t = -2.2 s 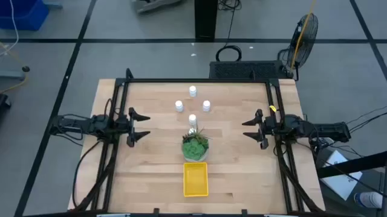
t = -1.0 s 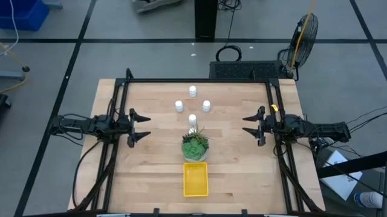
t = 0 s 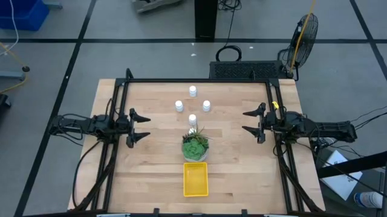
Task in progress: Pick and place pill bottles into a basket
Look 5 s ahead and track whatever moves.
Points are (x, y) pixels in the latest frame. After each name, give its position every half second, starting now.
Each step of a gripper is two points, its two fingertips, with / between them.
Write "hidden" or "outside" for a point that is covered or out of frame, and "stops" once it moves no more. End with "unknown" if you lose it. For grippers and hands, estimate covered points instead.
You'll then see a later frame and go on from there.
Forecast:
black handheld camera: hidden hidden hidden hidden (224, 214) (219, 210) (214, 205) (212, 201) (207, 204) stops
robot's right gripper: (243, 125)/(244, 113) (234, 139)/(229, 124) (223, 113)/(224, 99) (217, 97)/(221, 84) (203, 90)/(206, 78) (196, 84)/(198, 71) (195, 84)/(197, 71) (195, 85)/(197, 73) (190, 87)/(193, 76) (189, 91)/(192, 81) (191, 92)/(193, 81)

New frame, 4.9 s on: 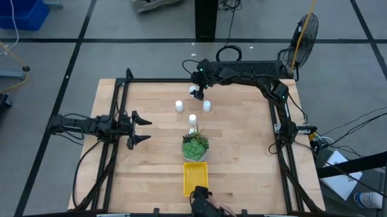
white pill bottle: (193, 91) (193, 91) (193, 91) (193, 91) (193, 90) (194, 88) (195, 86) (196, 87) (196, 104) (195, 137) (197, 162)
robot's right gripper: (190, 92)/(193, 81) (191, 93)/(194, 83) (190, 93)/(193, 83) (190, 94)/(192, 85) (191, 94)/(193, 85) (190, 93)/(192, 86) (190, 90)/(191, 86) (193, 86)/(194, 81) (193, 105)/(193, 98) (193, 141)/(192, 133) (197, 169)/(195, 161)

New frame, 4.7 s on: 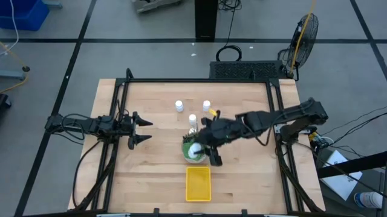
white pill bottle: (195, 150) (199, 171) (202, 174) (203, 179) (203, 184) (201, 191) (202, 191) (202, 192) (203, 193) (203, 195) (204, 196)
robot's right gripper: (194, 153)/(193, 145) (198, 173)/(197, 165) (201, 177)/(199, 169) (201, 182)/(199, 175) (202, 187)/(200, 179) (201, 197)/(199, 189) (202, 193)/(201, 185) (201, 195)/(199, 188) (201, 199)/(199, 191) (202, 201)/(200, 193) (202, 202)/(199, 192)

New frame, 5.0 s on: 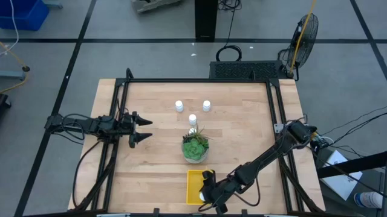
robot's left gripper: (153, 123)/(152, 134) (153, 123)/(152, 134) (153, 123)/(152, 134) (153, 126)/(152, 138) (152, 115)/(156, 127) (154, 116)/(157, 127) (154, 117)/(157, 129) stops
robot's right gripper: (202, 202)/(199, 192) (202, 179)/(200, 168) (201, 121)/(202, 111) (211, 91)/(213, 83) (204, 94)/(205, 86) (202, 94)/(204, 87) (204, 96)/(206, 87) (204, 107)/(206, 99) stops

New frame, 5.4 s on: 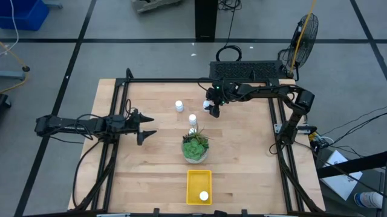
white pill bottle: (206, 106) (206, 105) (206, 105) (207, 108) (208, 115) (208, 125) (206, 151) (202, 167) (198, 184) (202, 181) (203, 181)
robot's right gripper: (204, 107)/(206, 100) (205, 107)/(206, 101) (205, 106)/(206, 101) (209, 101)/(210, 96) (214, 102)/(215, 96) (211, 127)/(210, 120) (211, 152)/(208, 145) (199, 170)/(196, 162) (201, 187)/(198, 179) (204, 184)/(201, 177) (205, 181)/(203, 175)

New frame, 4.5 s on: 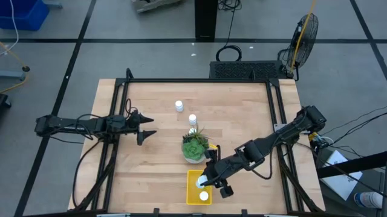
robot's right gripper: (204, 184)/(201, 177) (205, 181)/(203, 175) (205, 183)/(203, 176) (204, 187)/(202, 181) (204, 189)/(202, 183) (204, 189)/(202, 182) (205, 191)/(201, 181) (200, 165)/(198, 154) (202, 106)/(203, 97) (203, 96)/(204, 89) (199, 108)/(199, 100)

